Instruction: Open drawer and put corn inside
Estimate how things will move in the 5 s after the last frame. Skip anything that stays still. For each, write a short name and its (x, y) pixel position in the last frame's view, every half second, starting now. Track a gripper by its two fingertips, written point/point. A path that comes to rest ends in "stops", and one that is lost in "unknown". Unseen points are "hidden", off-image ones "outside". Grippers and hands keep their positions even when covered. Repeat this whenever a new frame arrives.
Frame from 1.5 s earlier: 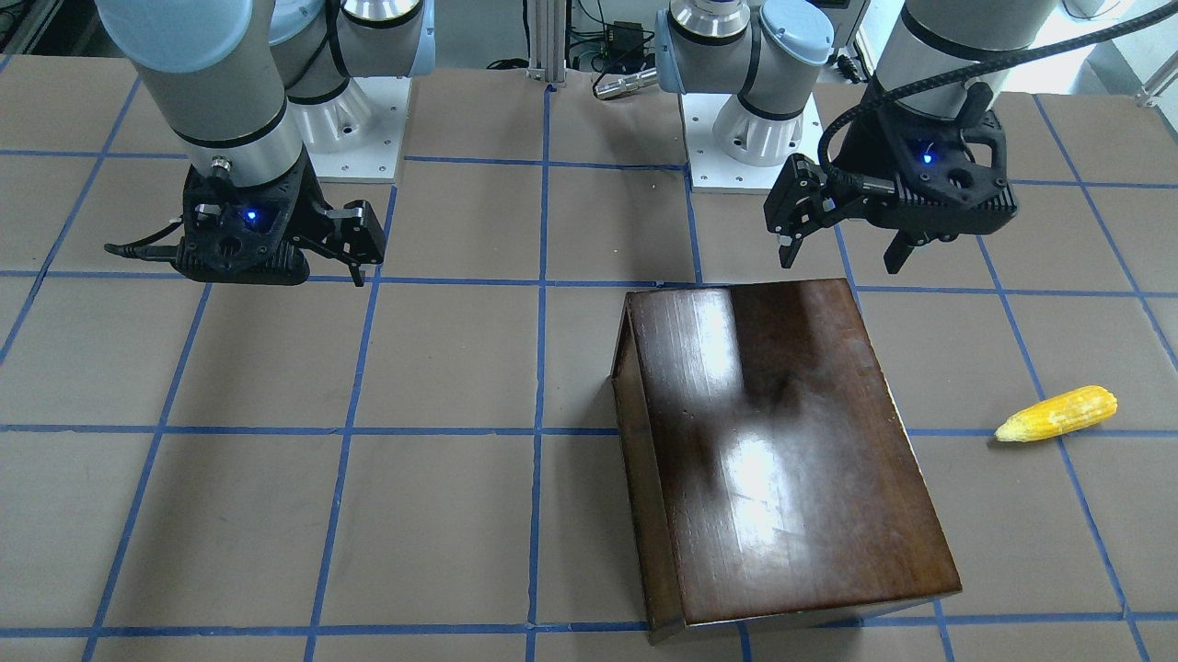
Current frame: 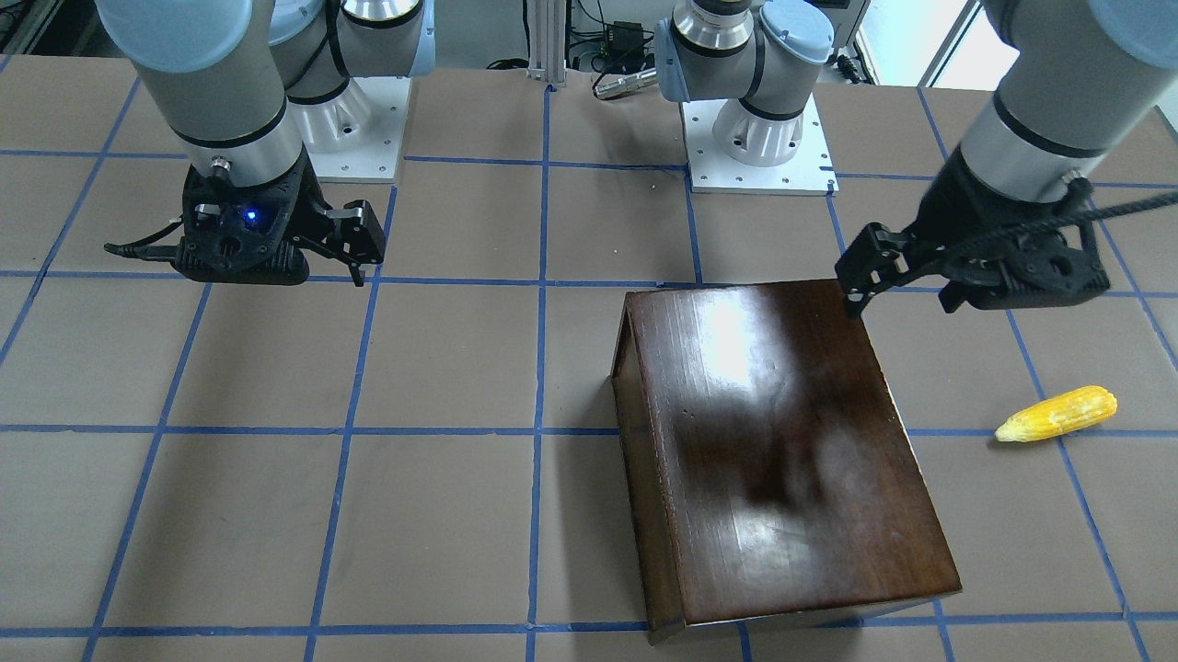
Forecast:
robot's left gripper: (935, 306)/(847, 311) (1002, 348)/(932, 354) (1016, 378)/(956, 375) (990, 419)/(938, 414) (964, 425)/(917, 422) (952, 429)/(906, 425) (940, 430)/(895, 425) (930, 430)/(886, 423) stops

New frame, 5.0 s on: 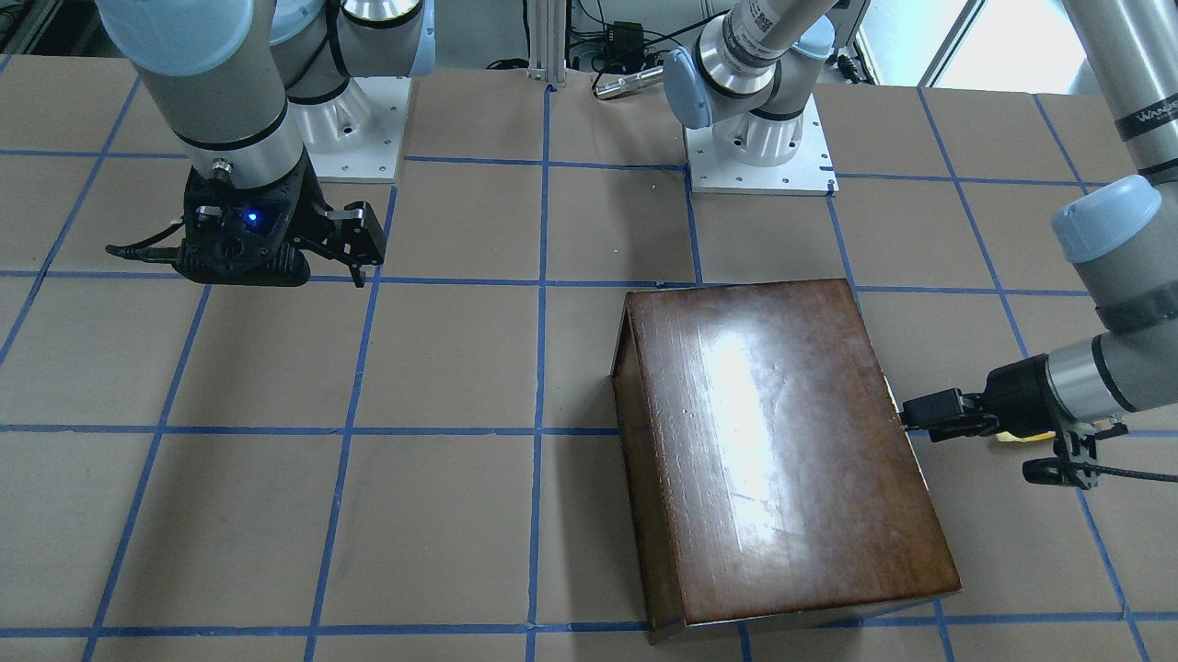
light wooden drawer with dark front: hidden hidden (801, 451) (810, 451) (818, 451) (825, 450) (836, 449) (850, 448) (863, 447) (875, 446) (887, 446)
robot's left gripper: (925, 434)/(881, 428) (939, 437)/(892, 432) (949, 437)/(901, 432) (963, 437)/(911, 433) (972, 439)/(919, 435) (977, 437)/(925, 434) (985, 435)/(932, 432) (997, 434)/(941, 432) (1012, 430)/(957, 429) (1025, 429)/(971, 429) (1034, 428)/(980, 428)

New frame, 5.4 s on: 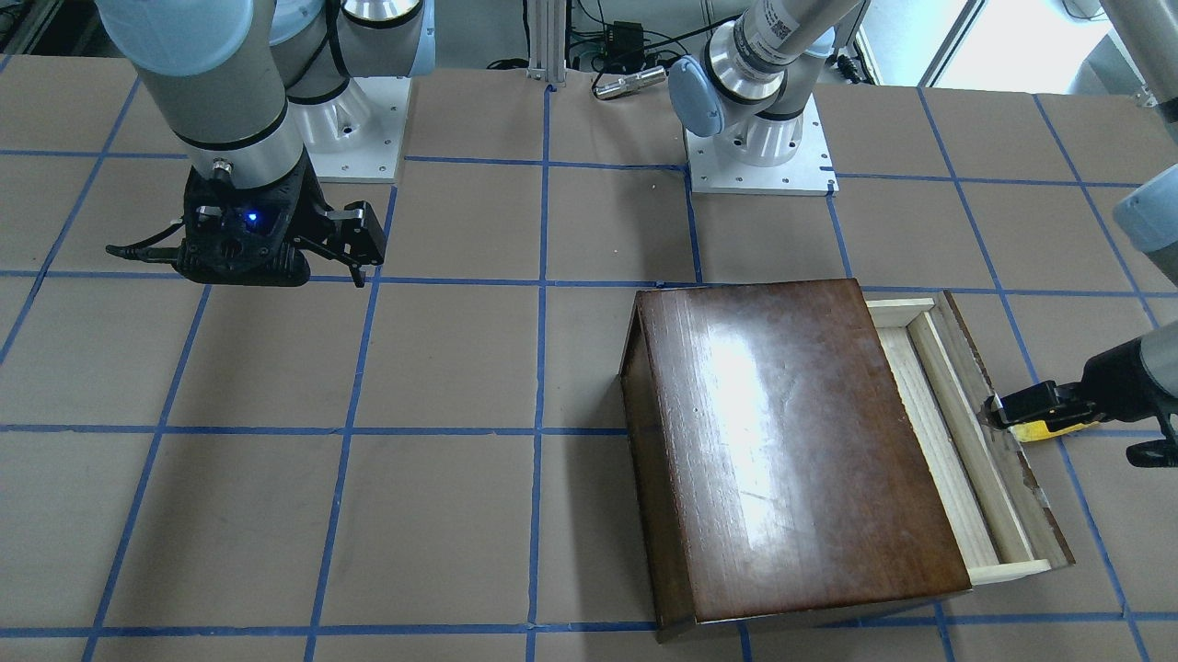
robot's left gripper: (1042, 425)/(988, 425) (1050, 422)/(995, 421) (1078, 408)/(1020, 407) (1120, 385)/(1054, 379) (1147, 380)/(1077, 359) (1149, 394)/(1083, 354) (1153, 416)/(1098, 363) (1130, 416)/(1083, 362) (1095, 419)/(1056, 365) (1084, 433)/(1048, 377) (1080, 440)/(1046, 388)

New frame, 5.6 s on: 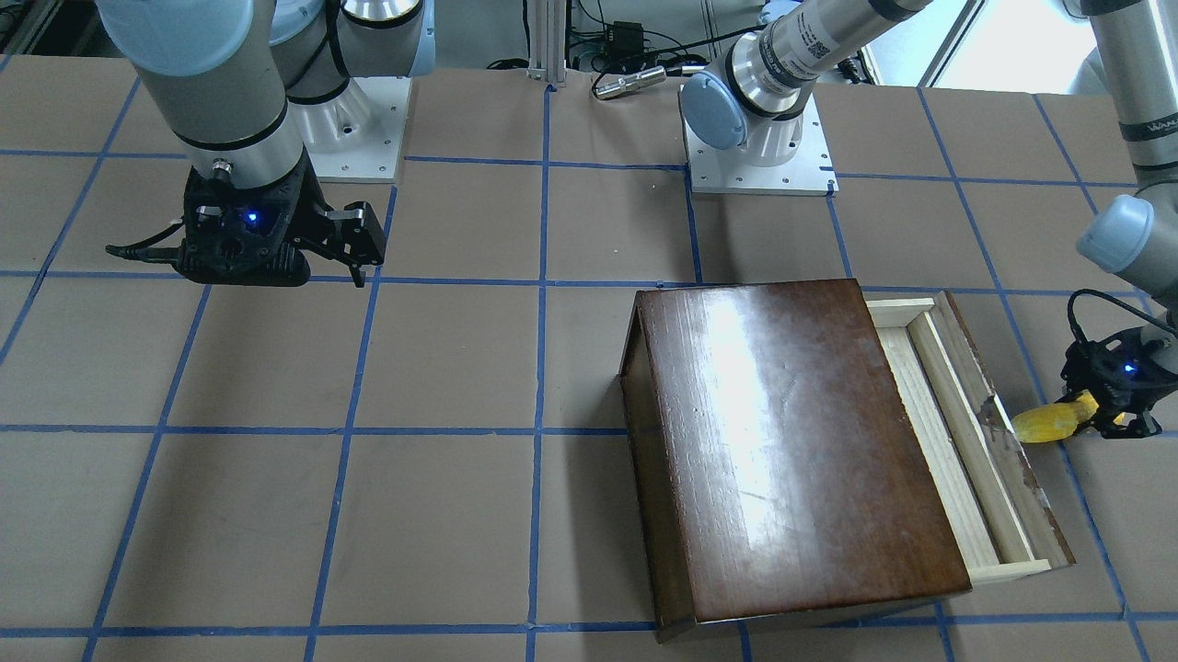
yellow corn cob: (1057, 419) (1076, 413) (1095, 407) (1084, 395) (1066, 382) (1048, 368) (1034, 374) (1034, 387) (1030, 400) (1015, 410) (986, 414)
robot's left gripper: (1073, 432)/(1057, 407) (1087, 431)/(1070, 408) (1112, 420)/(1095, 399) (1122, 404)/(1110, 387) (1103, 383)/(1093, 365) (1066, 378)/(1059, 360) (1051, 385)/(1043, 366) (1048, 389)/(1032, 372) (1046, 390)/(1023, 378) (1020, 390)/(997, 385) (987, 391)/(966, 391)

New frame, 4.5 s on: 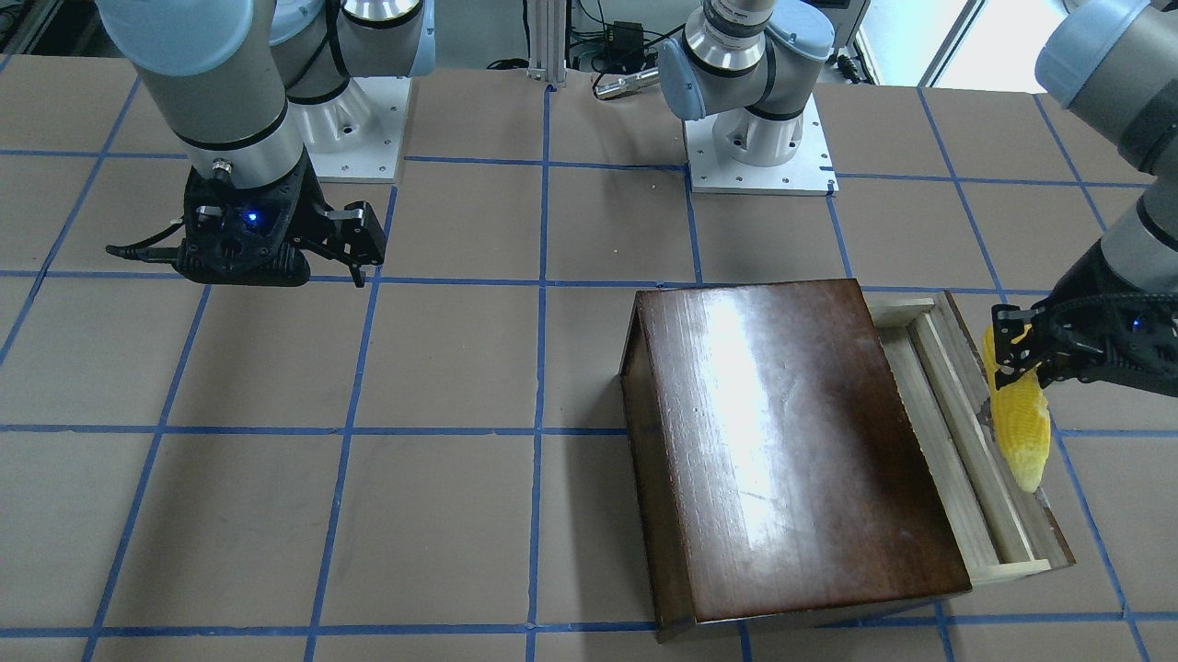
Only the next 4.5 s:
yellow corn cob: (1016, 410) (987, 414) (958, 419) (930, 423) stops
robot's left gripper: (1021, 390)/(998, 385) (987, 391)/(966, 391) (993, 391)/(949, 391) (1025, 376)/(945, 379) (1010, 340)/(923, 340) (908, 278)/(815, 269) (858, 243)/(764, 228) (870, 228)/(776, 216) stops

